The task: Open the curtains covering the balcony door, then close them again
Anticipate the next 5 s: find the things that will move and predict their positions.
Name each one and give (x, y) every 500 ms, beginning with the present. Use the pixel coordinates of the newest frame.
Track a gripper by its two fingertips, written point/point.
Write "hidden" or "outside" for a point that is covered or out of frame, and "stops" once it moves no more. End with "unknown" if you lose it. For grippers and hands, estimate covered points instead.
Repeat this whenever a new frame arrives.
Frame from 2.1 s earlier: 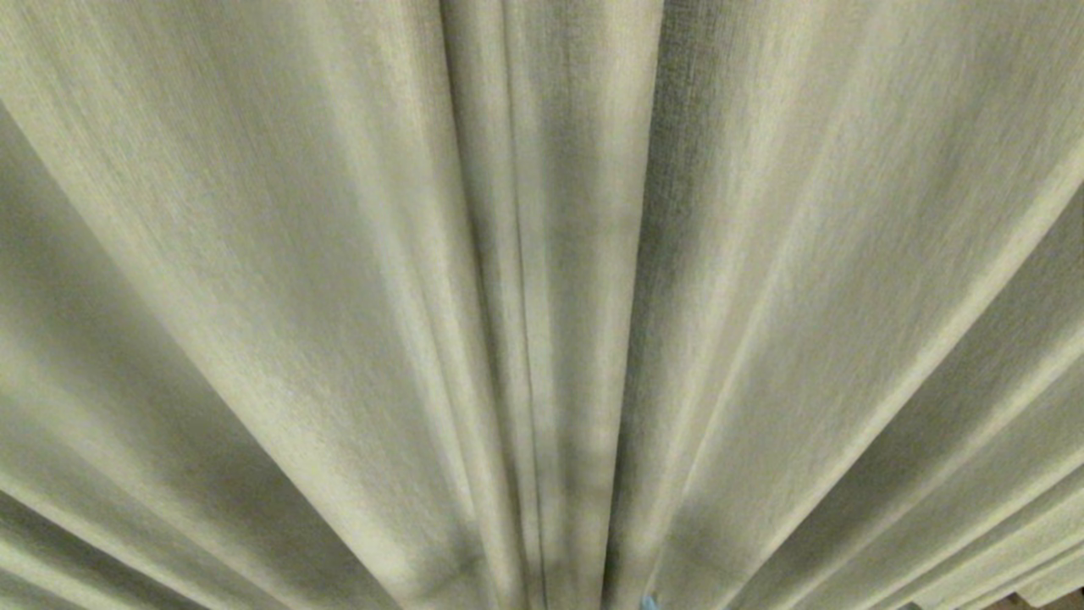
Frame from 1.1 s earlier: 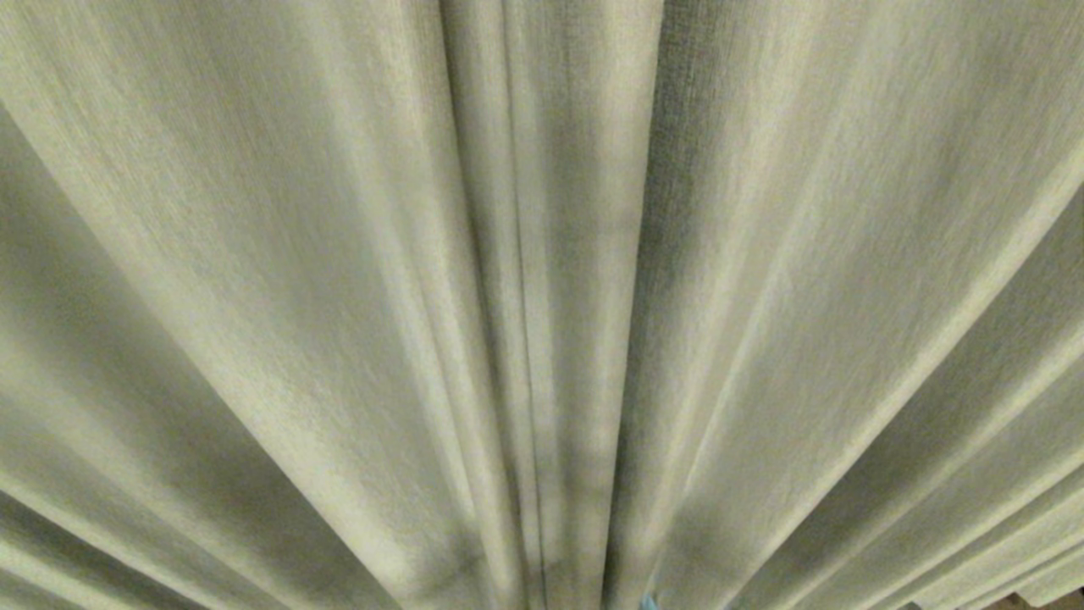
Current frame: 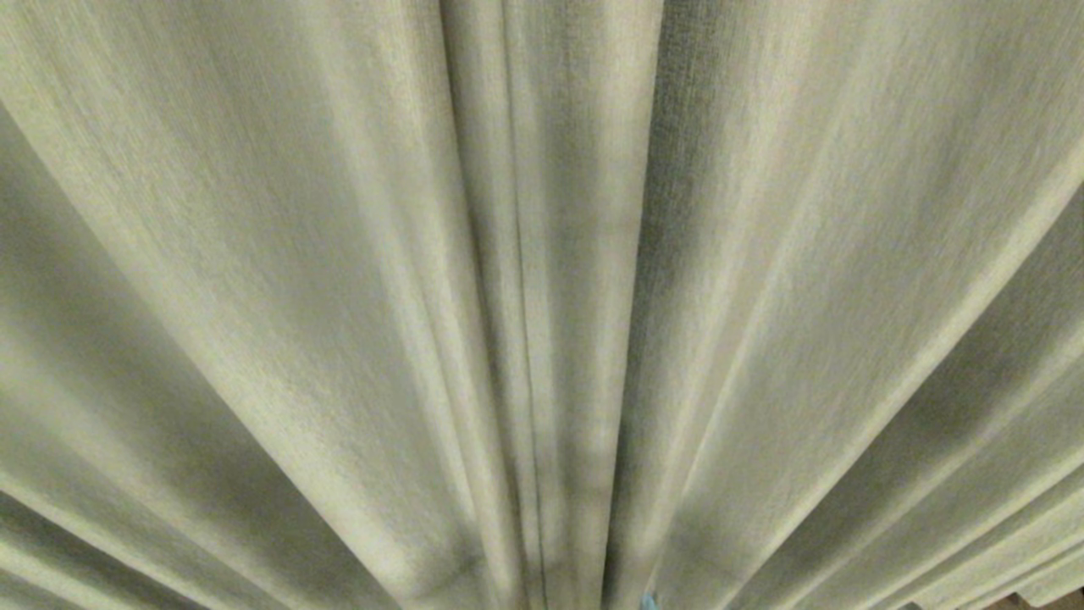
beige curtain: (803, 298) (803, 298) (803, 298) (803, 298) (803, 298) (805, 298) (808, 298) (811, 298) (831, 299) (851, 300) (879, 306)
right gripper: outside outside outside (1001, 190)/(990, 207) (943, 132)/(935, 142) (942, 120)/(935, 130) outside outside outside outside outside

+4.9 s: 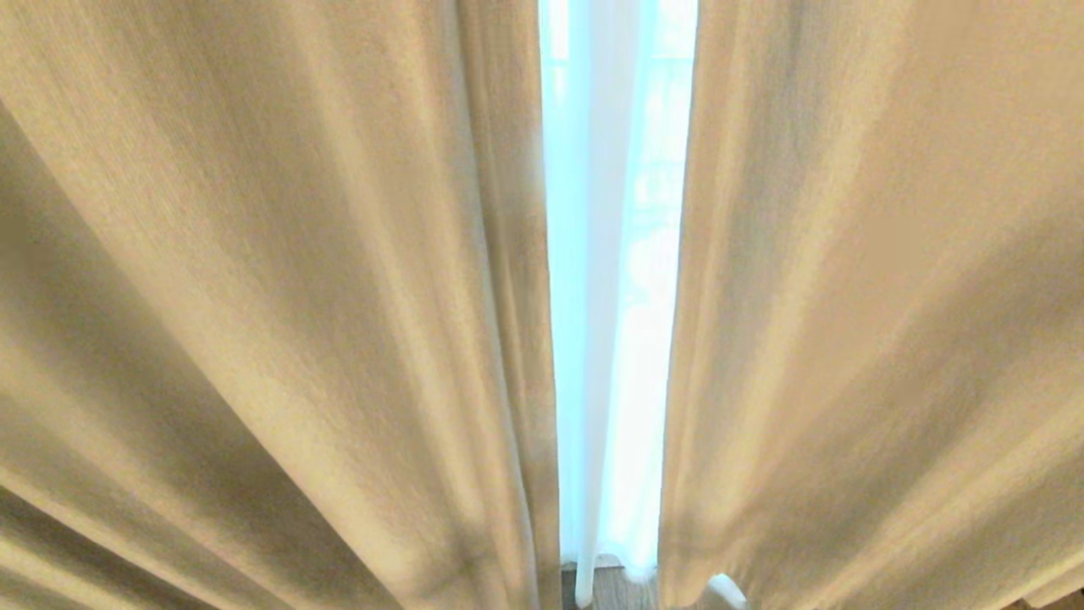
beige curtain: (274, 305) (243, 323) (183, 344) (152, 388) (128, 455) (108, 500) (93, 524) (80, 543) (68, 560) (58, 571) (39, 586)
beige curtain: (877, 305) (890, 312) (882, 317) (885, 325) (909, 340) (940, 375) (960, 419) (975, 463) (989, 500) (1002, 522) (1010, 536)

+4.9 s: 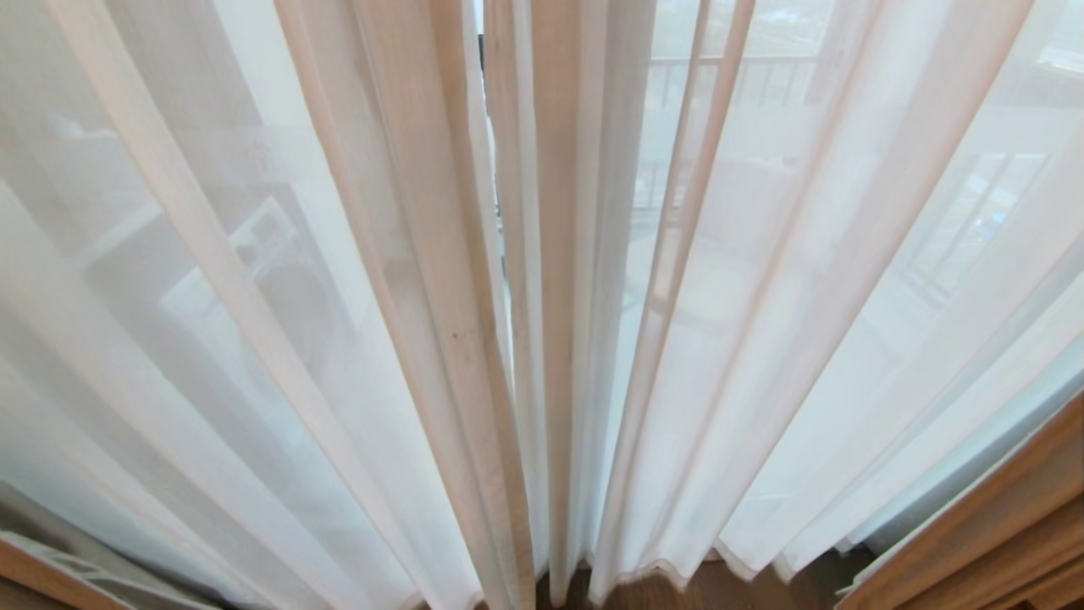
beige curtain: (42, 585) (19, 596) (13, 601) (23, 593) (33, 586) (41, 579) (45, 578) (48, 577) (52, 574) stops
beige curtain: (1010, 535) (1014, 540) (1021, 545) (1030, 556) (1039, 566) (1047, 574) stops

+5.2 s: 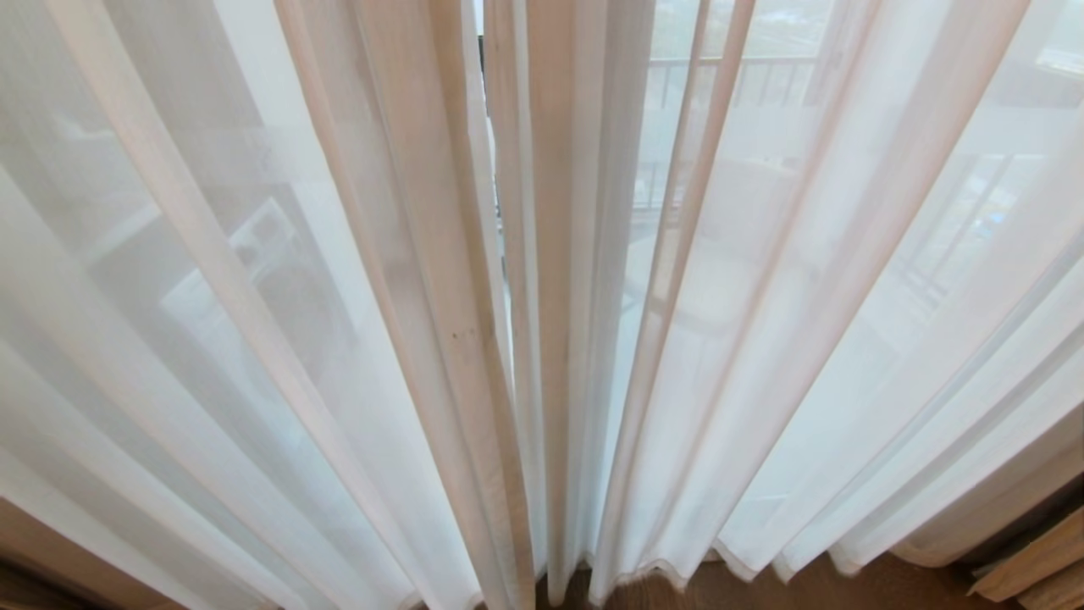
right gripper: outside outside outside outside (832, 2)/(827, 17) (723, 0)/(717, 4) (667, 0)/(661, 6) (662, 0)/(658, 8) (681, 0)/(677, 7) (745, 0)/(741, 4) outside

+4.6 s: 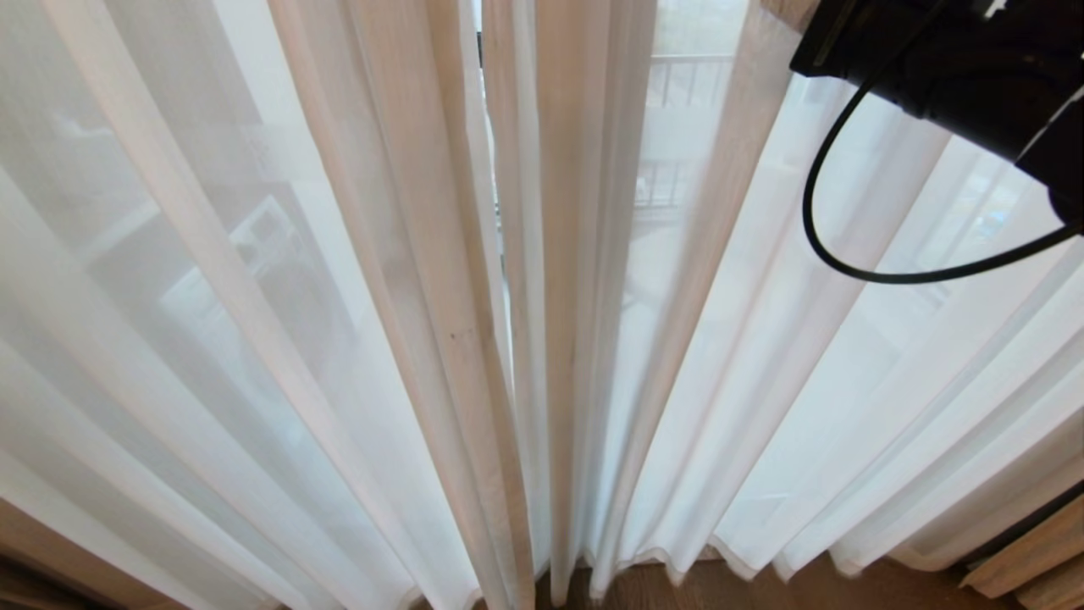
white sheer curtain: (784, 281) (786, 281) (788, 281) (793, 281) (800, 281) (806, 281) (800, 281) (793, 281) (793, 281) (790, 281) (783, 280)

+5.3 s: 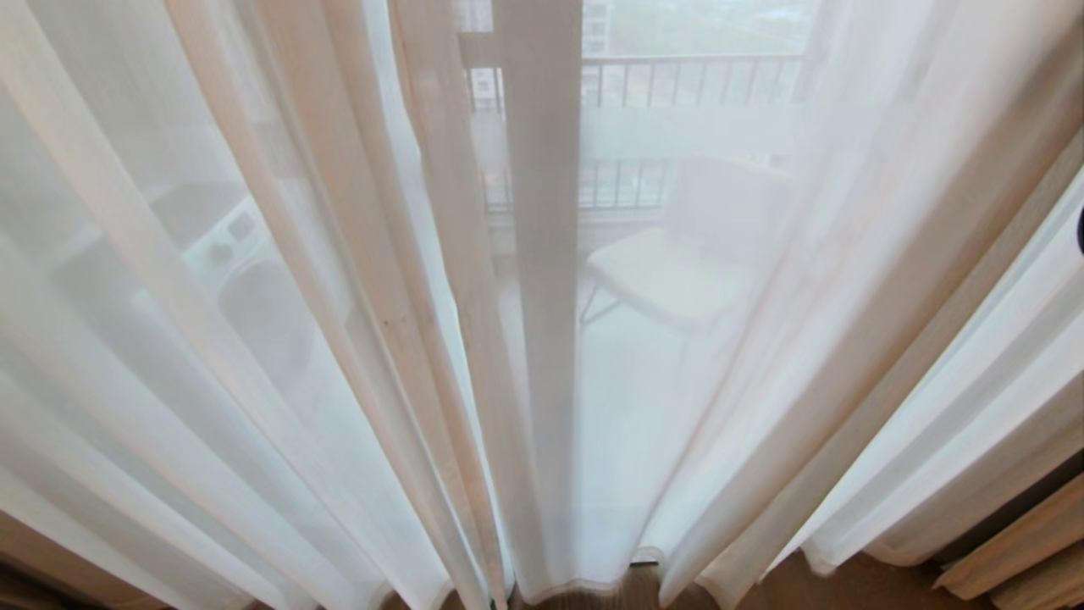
beige curtain: (51, 574) (45, 578) (38, 581) (31, 580) (23, 576) (15, 572) (10, 569) hidden hidden hidden hidden
beige curtain: (1035, 559) (1024, 550) (1013, 539) (1003, 526) (996, 513) (986, 493) (978, 479) (973, 475) stops
white sheer curtain: (234, 303) (203, 311) (167, 327) (142, 353) (128, 386) (119, 411) (110, 436) (101, 457) (95, 474) (91, 486) (91, 486)
white sheer curtain: (761, 274) (745, 269) (741, 266) (739, 262) (738, 261) (734, 260) (729, 258) (732, 261) (754, 265) (770, 268) (764, 268)

